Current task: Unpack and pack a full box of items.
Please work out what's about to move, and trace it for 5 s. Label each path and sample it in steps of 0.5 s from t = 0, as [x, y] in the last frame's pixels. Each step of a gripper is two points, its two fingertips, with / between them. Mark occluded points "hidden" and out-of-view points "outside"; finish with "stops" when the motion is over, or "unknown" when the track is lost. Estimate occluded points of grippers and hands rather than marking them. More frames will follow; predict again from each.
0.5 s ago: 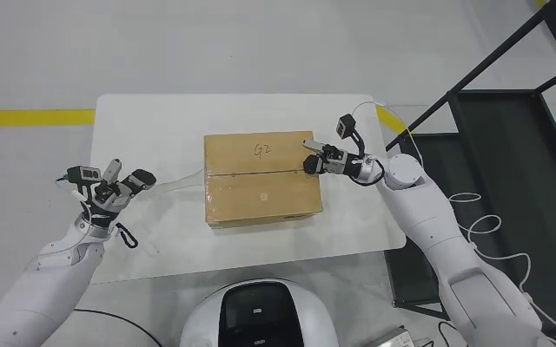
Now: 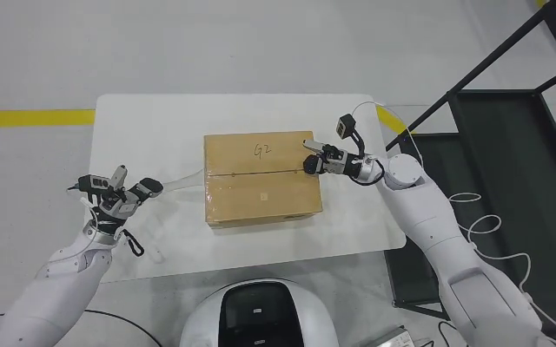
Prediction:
clear packing tape strip: [163, 185] [163, 185] [163, 185] [163, 185] [165, 179] [182, 169] [201, 161] [218, 160] [229, 161] [239, 166] [246, 167]
robot's left gripper: [158, 178]/[120, 168] [172, 194]/[142, 178] [174, 190]/[149, 170] [174, 188]/[150, 170] [165, 174]/[164, 174] [183, 154]/[183, 154] [219, 153]/[219, 152] [242, 158]/[242, 158] [251, 162]/[252, 161] [257, 169]/[268, 173] [265, 163]/[271, 171]
robot's right gripper: [306, 140]/[303, 163] [306, 140]/[303, 163] [306, 140]/[303, 163] [306, 140]/[303, 163] [306, 140]/[303, 163] [306, 140]/[303, 163] [306, 140]/[303, 163] [306, 140]/[303, 163] [306, 140]/[303, 163] [316, 134]/[306, 159] [323, 135]/[311, 160]

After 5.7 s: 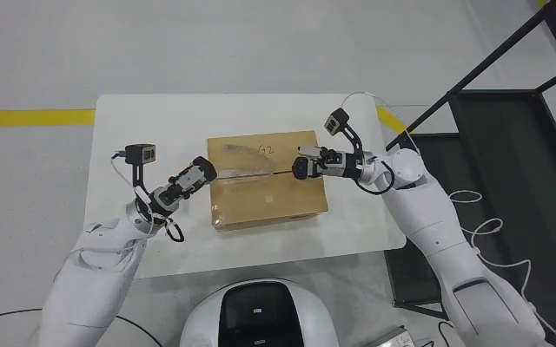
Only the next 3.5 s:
clear packing tape strip: [245, 166] [246, 167] [246, 169] [250, 172] stops
robot's left gripper: [214, 162]/[199, 172] [147, 159]/[116, 166] [106, 158]/[66, 160] stops
robot's right gripper: [302, 147]/[291, 167] [292, 147]/[285, 166] [242, 145]/[247, 164] [216, 144]/[225, 168] [183, 158]/[209, 176] [197, 152]/[223, 174] [235, 150]/[256, 175] [278, 142]/[292, 171]

